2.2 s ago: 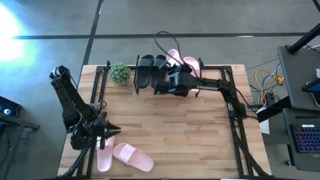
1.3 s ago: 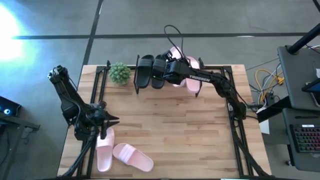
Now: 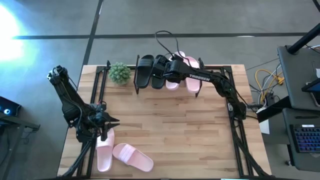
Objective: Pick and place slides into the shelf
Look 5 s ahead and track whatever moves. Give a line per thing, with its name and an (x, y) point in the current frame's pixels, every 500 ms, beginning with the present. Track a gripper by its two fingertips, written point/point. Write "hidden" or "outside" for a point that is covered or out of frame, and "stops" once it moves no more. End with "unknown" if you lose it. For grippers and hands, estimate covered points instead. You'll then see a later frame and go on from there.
robot's right gripper: (170, 62)/(175, 65) (169, 64)/(174, 65) (171, 68)/(176, 68) (171, 71)/(176, 70) (170, 74)/(175, 73) (182, 68)/(182, 68) (183, 64)/(184, 64) (182, 65)/(182, 65) (184, 64)/(184, 64) (180, 60)/(181, 60) (178, 65)/(178, 65)

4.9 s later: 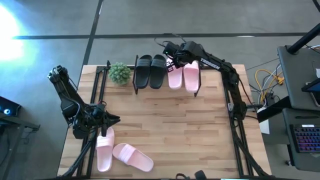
robot's right gripper: (178, 64)/(179, 64) (184, 64)/(184, 64) (175, 67)/(175, 67) (179, 60)/(179, 60) (186, 55)/(186, 55) (186, 59)/(186, 59) (183, 62)/(183, 62) (180, 63)/(180, 63) (184, 65)/(184, 65) (186, 62)/(186, 62) (181, 61)/(181, 61)

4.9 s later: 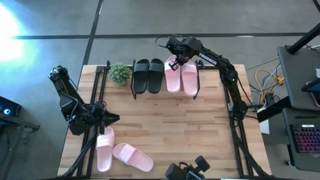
pink slide sandal: (173, 75) (174, 74) (175, 74) (176, 74) (175, 79) (175, 79) (174, 82) (173, 85) (173, 87) (173, 87) (178, 93)
pink slide sandal: (190, 78) (190, 78) (191, 78) (192, 78) (191, 84) (191, 84) (191, 88) (190, 91) (190, 93) (190, 94) (194, 101)
black slide sandal: (141, 76) (142, 76) (144, 76) (145, 76) (143, 80) (143, 80) (142, 81) (140, 83) (140, 84) (140, 84) (145, 88)
black slide sandal: (155, 76) (157, 76) (158, 76) (159, 76) (158, 80) (158, 80) (156, 82) (155, 85) (155, 86) (154, 87) (159, 91)
black shoe rack: (165, 80) (166, 80) (168, 80) (169, 80) (167, 84) (167, 84) (166, 86) (165, 89) (165, 90) (165, 91) (169, 96)
robot's right gripper: (181, 62)/(181, 62) (184, 63)/(184, 63) (190, 61)/(190, 61) (183, 59)/(183, 59) (179, 68)/(179, 68) (183, 55)/(183, 55) (181, 62)/(181, 62) (180, 64)/(180, 64) (181, 63)/(181, 63) (182, 68)/(182, 68) (183, 85)/(183, 85)

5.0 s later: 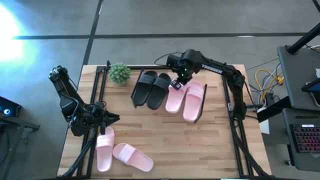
pink slide sandal: (178, 93) (177, 93) (177, 93) (177, 93) (177, 93) (177, 93) (177, 93) (174, 93) (172, 93) stops
pink slide sandal: (194, 101) (193, 101) (193, 101) (193, 101) (193, 101) (193, 101) (193, 101) (190, 101) (188, 101) stops
robot's right gripper: (183, 85)/(183, 85) (179, 79)/(179, 78) (181, 82)/(181, 81) (189, 92)/(189, 92) (191, 93)/(191, 93) (192, 85)/(192, 85) (188, 87)/(188, 87) (181, 88)/(181, 88) (182, 80)/(183, 80) (180, 86)/(180, 86) (182, 84)/(182, 84)

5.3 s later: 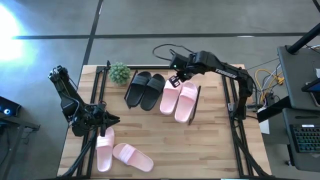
pink slide sandal: (171, 94) (171, 94) (171, 94) (171, 91) (173, 85) stops
pink slide sandal: (186, 102) (186, 102) (186, 102) (186, 97) (189, 89) stops
black slide sandal: (153, 93) (153, 93) (153, 93) (153, 90) (155, 87) stops
black shoe rack: (162, 98) (162, 98) (162, 98) (162, 95) (165, 90) stops
robot's left gripper: (119, 119)/(119, 121) (119, 119)/(119, 120) (119, 121)/(119, 123) (119, 122)/(119, 124) (119, 122)/(119, 124) (118, 129)/(117, 131) (110, 153)/(109, 155) (104, 146)/(104, 146) (102, 147)/(103, 152) (103, 141)/(105, 145) (104, 132)/(105, 133)
robot's right gripper: (181, 78)/(181, 78) (172, 116)/(172, 116) (191, 130)/(191, 129) (193, 117)/(193, 117) (198, 97)/(199, 97) (190, 112)/(190, 112) (179, 132)/(179, 132) (179, 142)/(179, 142) (182, 140)/(182, 140) (187, 136)/(187, 136) (186, 133)/(186, 133)

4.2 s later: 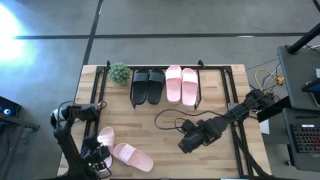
pink slide sandal: (105, 149) (106, 146) (107, 144) (117, 138) (139, 126) (154, 120) stops
pink slide sandal: (133, 157) (133, 157) (133, 157) (133, 157) (133, 157) (133, 157) (133, 157) (133, 157) (133, 157) (133, 157) (148, 163)
robot's left gripper: (102, 143)/(104, 148) (103, 137)/(106, 141) (104, 129)/(104, 129) (122, 123)/(122, 124) (147, 116)/(147, 116) (154, 111)/(154, 113) (150, 117)/(151, 124) (127, 137)/(129, 143) (114, 149)/(116, 154) (120, 152)/(120, 152) (148, 152)/(148, 153)
robot's right gripper: (186, 138)/(186, 138) (186, 134)/(186, 134) (186, 133)/(186, 133) (184, 127)/(184, 127) (188, 119)/(188, 119) (190, 117)/(191, 117) (191, 118)/(191, 118) (190, 121)/(190, 121) (178, 131)/(178, 131) (178, 131)/(178, 131) (182, 131)/(182, 131)

